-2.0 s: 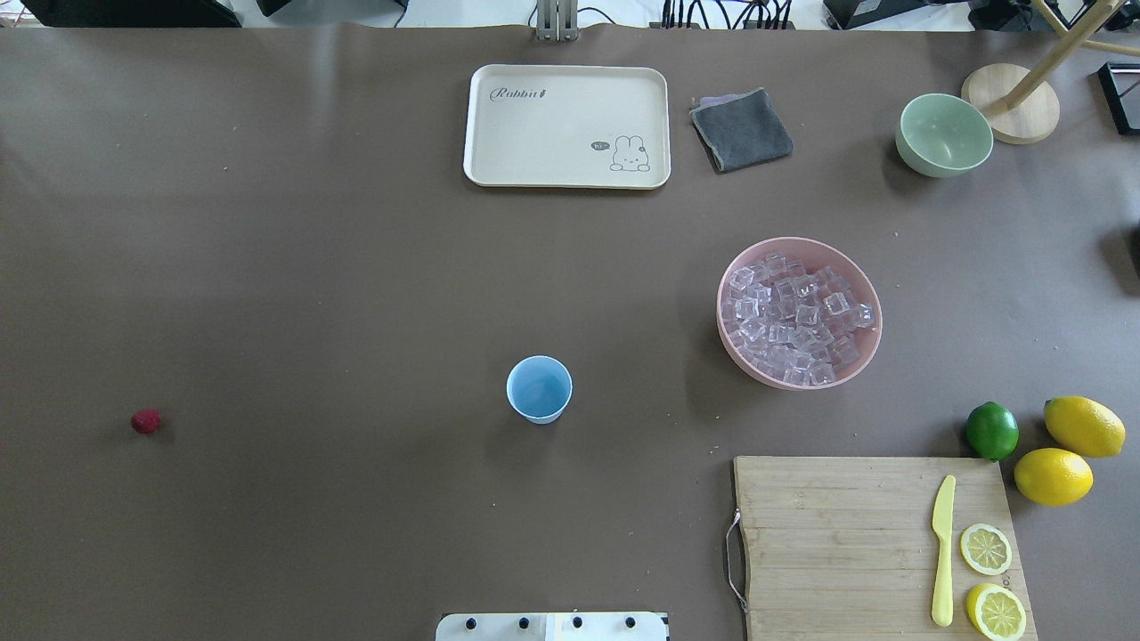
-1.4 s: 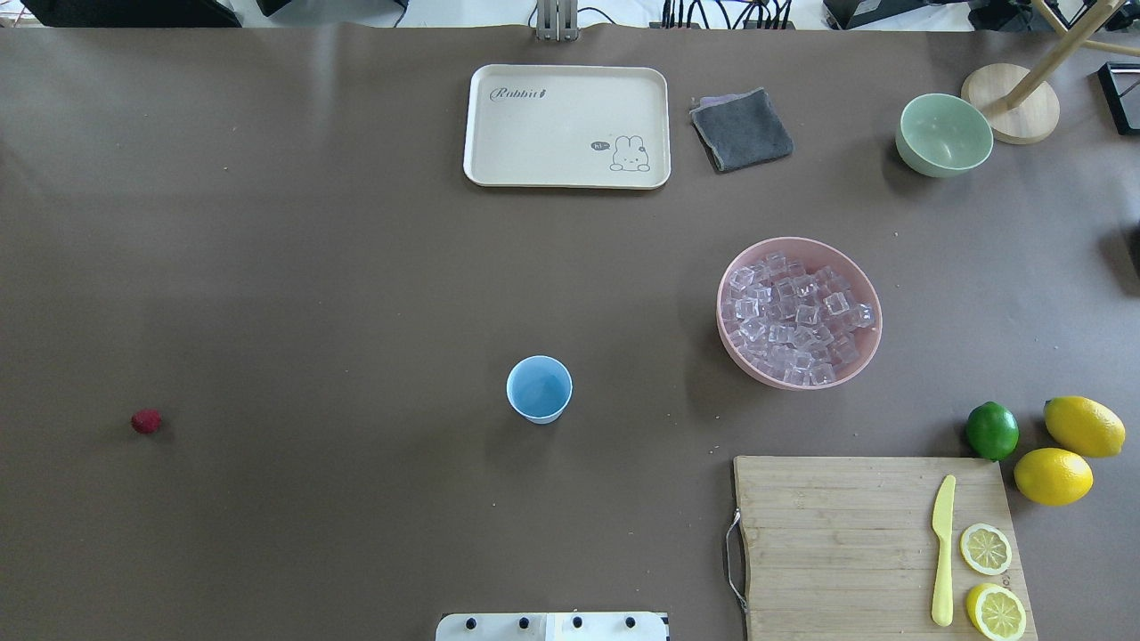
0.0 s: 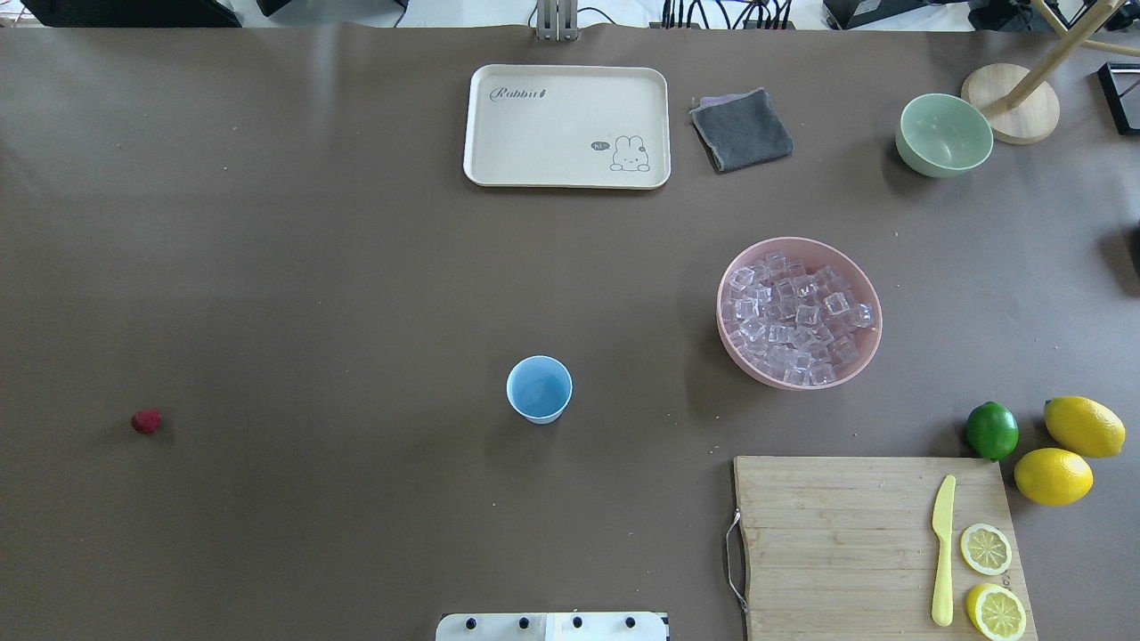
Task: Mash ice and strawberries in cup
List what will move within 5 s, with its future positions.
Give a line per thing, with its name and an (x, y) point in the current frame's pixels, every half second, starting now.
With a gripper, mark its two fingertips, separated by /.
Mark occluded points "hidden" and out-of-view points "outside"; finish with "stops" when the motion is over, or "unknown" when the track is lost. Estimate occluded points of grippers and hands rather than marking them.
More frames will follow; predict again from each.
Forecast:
robot's right gripper: outside outside outside outside (1087, 125)/outside (940, 148)/(1013, 140) (848, 187)/(920, 187) (786, 246)/(856, 247) (777, 297)/(845, 296) (780, 319)/(839, 318) (771, 331)/(835, 328)

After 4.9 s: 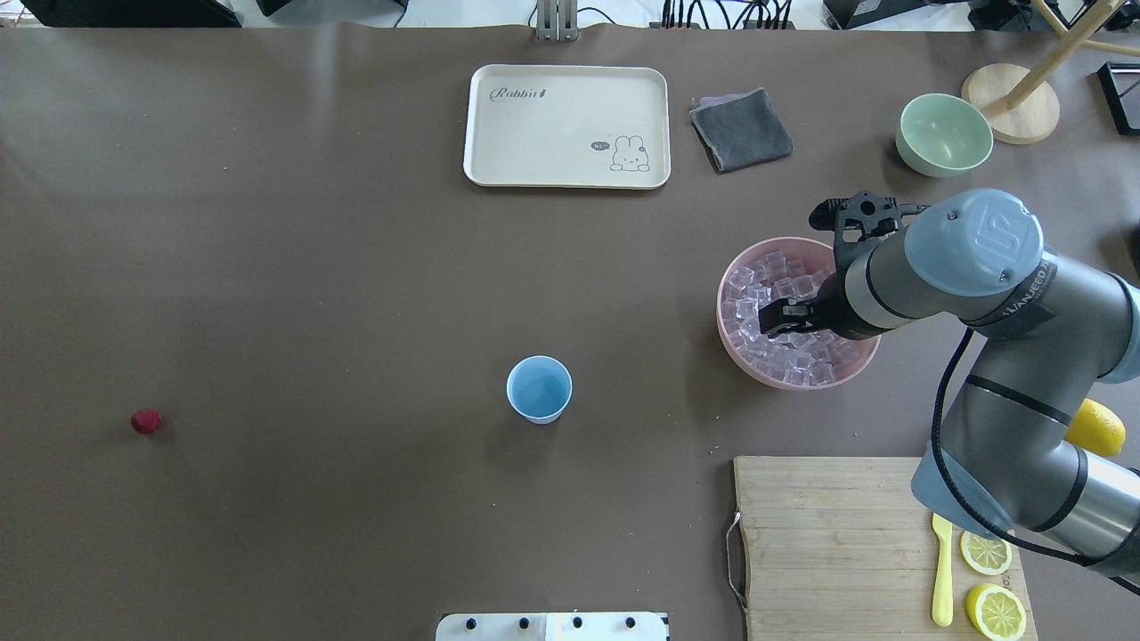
robot's right gripper: (772, 330)/(834, 327) (772, 332)/(840, 329) (770, 325)/(838, 326) (768, 315)/(836, 321) (769, 315)/(837, 321) (761, 325)/(829, 331) (771, 330)/(808, 333) (766, 323)/(804, 326) (754, 287)/(794, 292) (673, 253)/(714, 257) (592, 273)/(634, 270)

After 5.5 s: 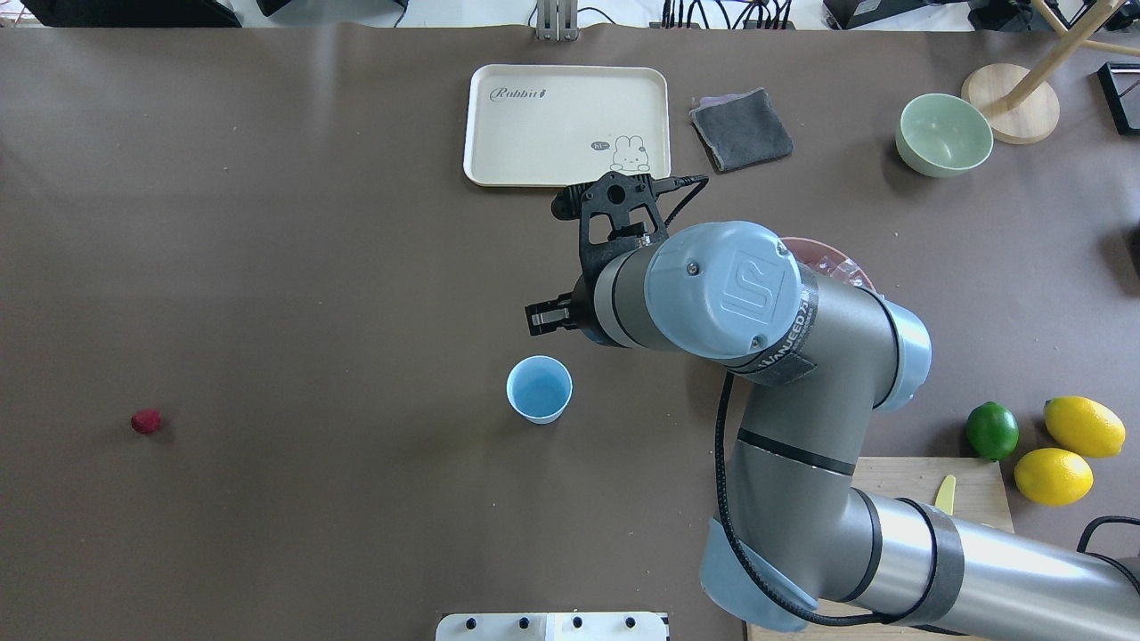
robot's right gripper: (551, 311)/(592, 302) (542, 347)/(581, 334) (533, 362)/(571, 348) (525, 373)/(562, 357) (521, 386)/(558, 370) (522, 385)/(559, 368) (518, 387)/(564, 366) (513, 364)/(581, 336) (555, 299)/(627, 275) (632, 239)/(704, 221) (751, 215)/(823, 200)

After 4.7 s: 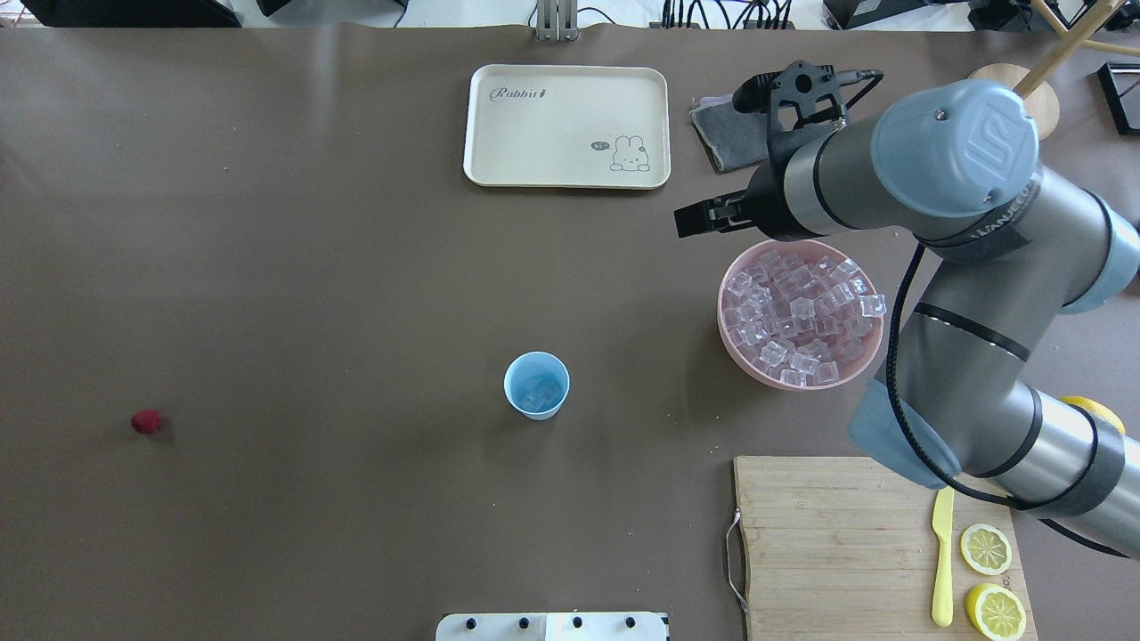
robot's right gripper: (688, 225)/(760, 210) (803, 219)/(874, 201) (874, 242)/(945, 221) (879, 265)/(946, 245) (862, 281)/(928, 261) (858, 293)/(923, 273) (858, 298)/(911, 281) (851, 304)/(897, 292) (852, 308)/(893, 297) (853, 306)/(887, 298) (861, 301)/(871, 299)

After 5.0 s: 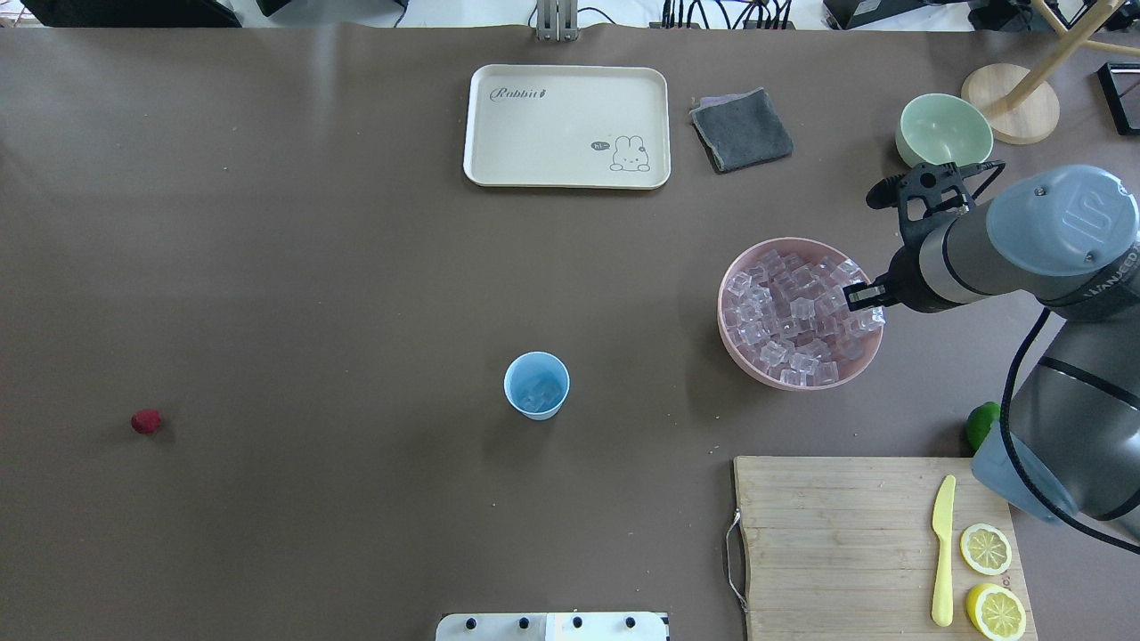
robot's right gripper: (862, 301)/(870, 299) (862, 296)/(863, 295) (849, 297)/(873, 290) (801, 296)/(870, 284) (784, 287)/(853, 280) (793, 288)/(864, 281) (796, 298)/(863, 290) (794, 308)/(854, 299) (796, 306)/(849, 299) (803, 300)/(858, 293) (808, 302)/(855, 295)

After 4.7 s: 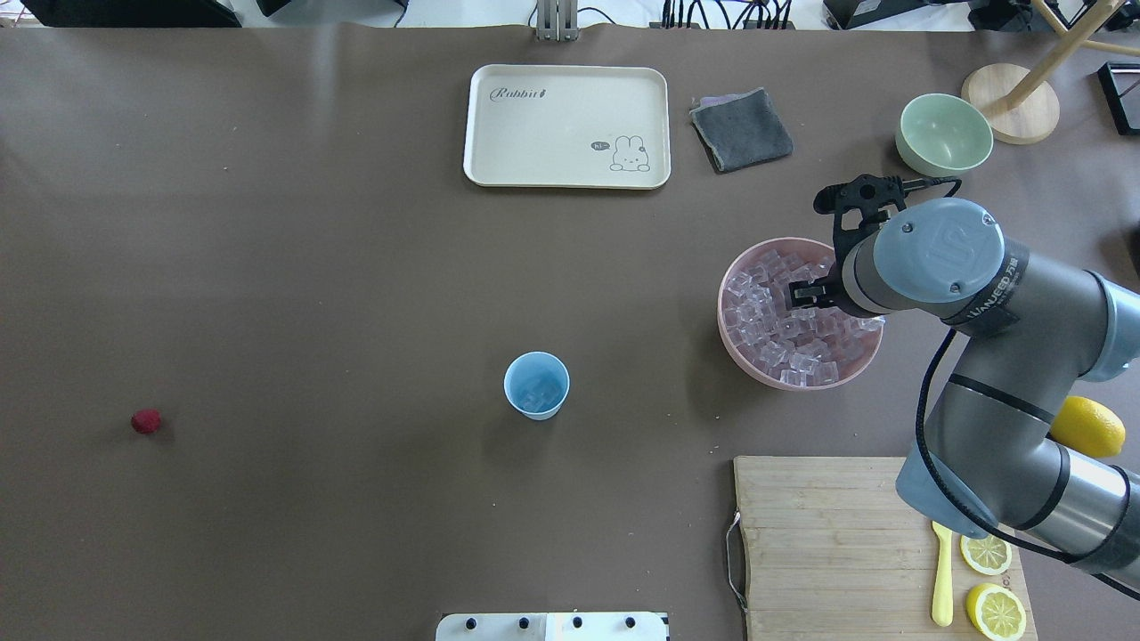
clear ice cube: hidden (821, 292) (818, 294) (814, 270) (770, 238) (706, 225) (650, 232) (604, 258) hidden hidden hidden
robot's right gripper: (804, 300)/(861, 292) (813, 307)/(847, 301) (819, 309)/(837, 306) (816, 291)/(834, 288) (769, 259)/(787, 256) (703, 234)/(722, 230) (643, 251)/(662, 245) (604, 274)/(621, 265) (582, 306)/(598, 295) (570, 320)/(585, 308) (556, 329)/(571, 317)

